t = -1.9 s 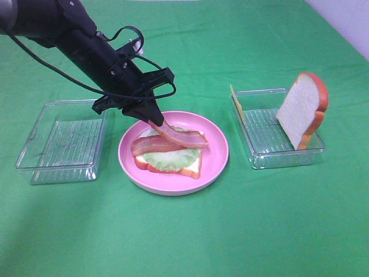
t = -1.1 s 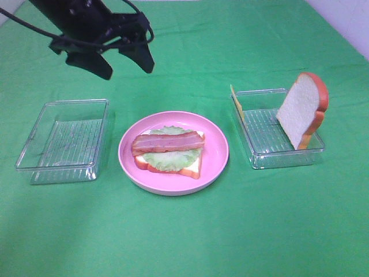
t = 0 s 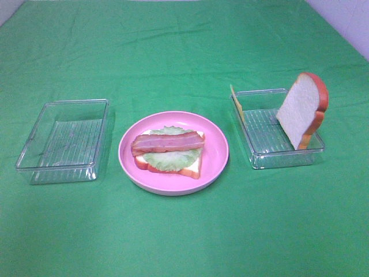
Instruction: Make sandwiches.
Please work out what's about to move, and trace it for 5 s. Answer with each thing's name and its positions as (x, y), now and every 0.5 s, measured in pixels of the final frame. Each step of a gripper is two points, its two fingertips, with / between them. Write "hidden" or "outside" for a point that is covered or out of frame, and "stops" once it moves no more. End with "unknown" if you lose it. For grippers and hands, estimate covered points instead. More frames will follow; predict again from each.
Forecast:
right gripper: outside outside outside outside outside outside (219, 93)/(244, 93) (220, 98)/(244, 98) (222, 104)/(243, 104) (232, 103)/(237, 102) (231, 94)/(235, 93)

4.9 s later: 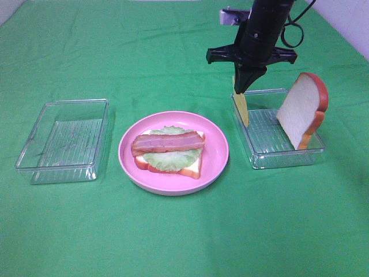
yellow cheese slice: (240, 102) (191, 106) (142, 110) (141, 134) (155, 134) (165, 140) stops
right gripper: (237, 93)/(242, 93) (191, 97)/(195, 97) (145, 100)/(149, 100) (141, 126)/(145, 126) (166, 126)/(170, 125) (172, 125)/(186, 122) (207, 105)/(231, 102) (251, 81)/(284, 78) (295, 56)/(337, 54) (294, 82)/(334, 79) (293, 101)/(326, 97)

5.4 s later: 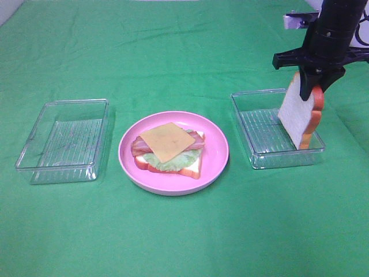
white bread slice: (301, 110) (267, 83) (218, 86) (170, 107) (153, 124) (157, 135) (160, 138) stops
right gripper: (304, 100)/(320, 94) (277, 73)/(293, 74) (231, 79)/(245, 84) (183, 103)/(194, 111) (165, 120)/(177, 130) (164, 129)/(187, 147) (174, 130)/(206, 149) outside outside outside outside

